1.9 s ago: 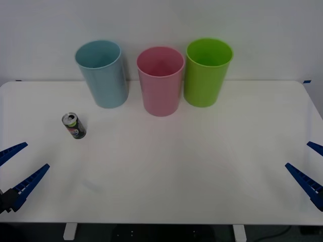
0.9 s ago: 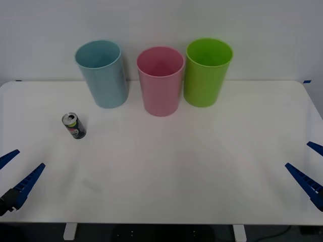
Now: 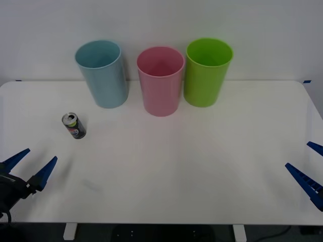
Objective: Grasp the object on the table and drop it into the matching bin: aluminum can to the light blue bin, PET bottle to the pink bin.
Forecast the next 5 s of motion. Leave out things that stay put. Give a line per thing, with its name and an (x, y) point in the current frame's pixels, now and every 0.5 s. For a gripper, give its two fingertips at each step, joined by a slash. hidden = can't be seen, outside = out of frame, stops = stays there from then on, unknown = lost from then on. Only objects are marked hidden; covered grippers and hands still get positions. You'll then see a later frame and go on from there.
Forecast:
black aluminum soda can: (74, 126) (74, 126) (74, 126) (74, 126) (74, 126) (74, 126) (74, 126) (74, 126) (76, 125) (72, 122) (64, 116)
robot's left gripper: (53, 158)/(28, 151) (57, 151)/(32, 146) (67, 143)/(42, 140) (75, 138)/(50, 135) (81, 135)/(56, 131) (87, 130)/(62, 126) (90, 125)/(65, 121) (88, 124)/(71, 121) (81, 122)/(79, 122) (77, 118)/(75, 118) (70, 112)/(68, 111)

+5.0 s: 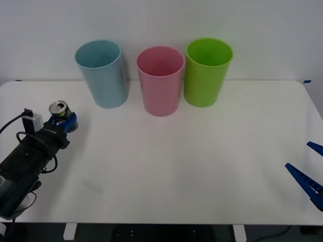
black aluminum soda can: (64, 116) (60, 95) (57, 66) (64, 44) (78, 33) (87, 27) (91, 27) (92, 29) hidden hidden hidden
robot's left gripper: (70, 112)/(68, 111) (67, 90)/(65, 90) (64, 60)/(63, 60) (70, 39)/(68, 39) (85, 29)/(83, 29) (93, 24)/(92, 23) (96, 23)/(94, 23) (105, 23)/(85, 21) (106, 28)/(79, 27) (93, 39)/(68, 37) (73, 60)/(49, 56)

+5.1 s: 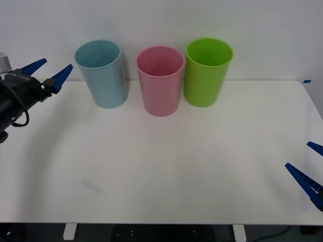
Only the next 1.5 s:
robot's left gripper: (71, 63)/(47, 58) (46, 84)/(21, 77) (29, 108)/(3, 97) (15, 129)/outside

